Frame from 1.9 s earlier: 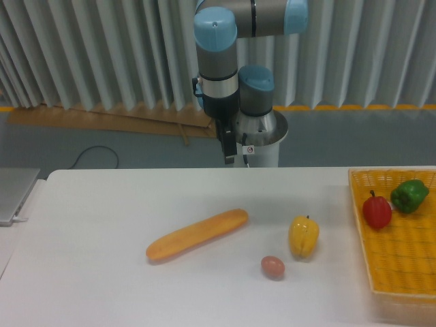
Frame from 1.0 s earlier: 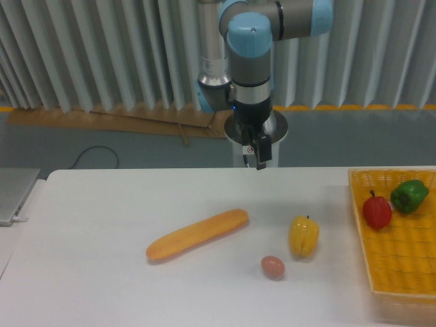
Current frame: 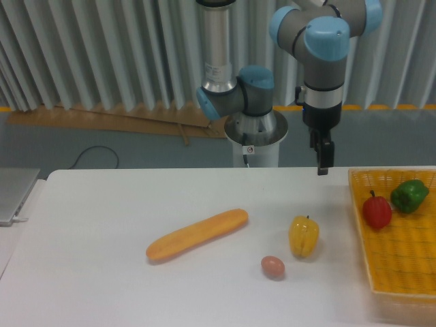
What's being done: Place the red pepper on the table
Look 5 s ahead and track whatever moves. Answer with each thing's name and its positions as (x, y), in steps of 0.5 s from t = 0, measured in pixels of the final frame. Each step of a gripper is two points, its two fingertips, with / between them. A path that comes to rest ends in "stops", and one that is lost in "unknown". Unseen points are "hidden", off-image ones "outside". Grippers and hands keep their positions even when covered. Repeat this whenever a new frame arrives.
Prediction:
black two-finger gripper: (323, 174)/(317, 153) (348, 180)/(343, 158) (371, 189)/(366, 167) (387, 204)/(382, 179) (389, 212)/(392, 187) (384, 215)/(400, 191) (383, 225)/(405, 200) (386, 226)/(408, 203) (387, 223)/(409, 202) (381, 219)/(405, 200) (375, 216)/(401, 199)

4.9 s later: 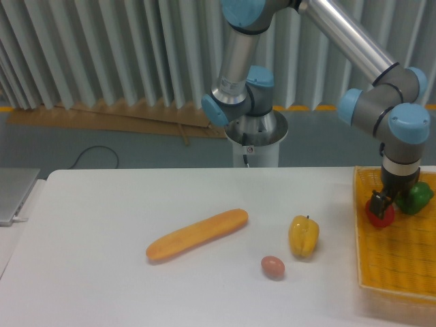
red pepper: (380, 211) (380, 211) (380, 211) (383, 210) (385, 209) (386, 206) (382, 202) (364, 197) (333, 195) (292, 200) (252, 212)
black two-finger gripper: (375, 215)/(402, 198) (371, 221)/(398, 203) (371, 225)/(395, 207) (376, 223)/(395, 208) (382, 222)/(394, 208) (386, 218)/(395, 204) (384, 214)/(390, 199) (369, 209)/(370, 193) (340, 208)/(339, 191) (304, 213)/(300, 195) (265, 225)/(259, 206)

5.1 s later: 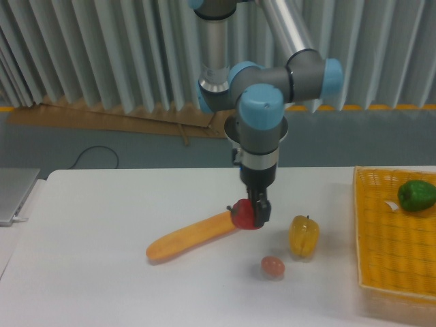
red pepper: (247, 214) (238, 226) (229, 238) (230, 255) (236, 266) (241, 270) (245, 272) (245, 276) stops
black two-finger gripper: (260, 226)/(254, 208) (251, 238)/(245, 219) (242, 250)/(236, 231) (243, 266)/(237, 247) (249, 277)/(242, 258) (254, 280)/(247, 262) (257, 283)/(248, 259) (258, 282)/(248, 256) (265, 265)/(255, 239) (267, 239)/(257, 215) (262, 211)/(254, 188)

